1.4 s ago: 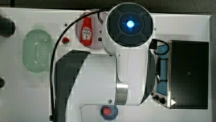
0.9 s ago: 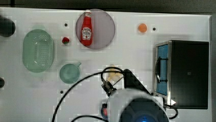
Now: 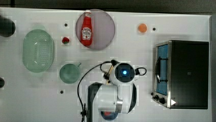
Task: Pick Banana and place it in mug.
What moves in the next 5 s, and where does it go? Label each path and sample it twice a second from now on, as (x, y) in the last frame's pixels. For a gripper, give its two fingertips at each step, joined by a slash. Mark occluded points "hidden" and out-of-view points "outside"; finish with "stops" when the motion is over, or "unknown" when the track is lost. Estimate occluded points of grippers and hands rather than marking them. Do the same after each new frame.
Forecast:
peeled yellow banana: (114, 75) hidden hidden (113, 73) hidden hidden hidden (66, 84) (63, 78) (69, 76) (71, 74)
gripper: (123, 86)/(109, 79) (119, 76)/(105, 74) (116, 76)/(106, 75) (118, 71)/(112, 70) (118, 74)/(111, 73) (120, 72)/(112, 71) (97, 79)/(88, 77) (67, 84)/(60, 82) (63, 83)/(57, 81) (71, 77)/(64, 73) (71, 80)/(58, 72)

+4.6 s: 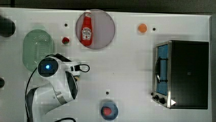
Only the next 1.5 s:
gripper: (72, 79)/(63, 73) (70, 79)/(57, 71) (81, 77)/(67, 65) (121, 78)/(107, 56)

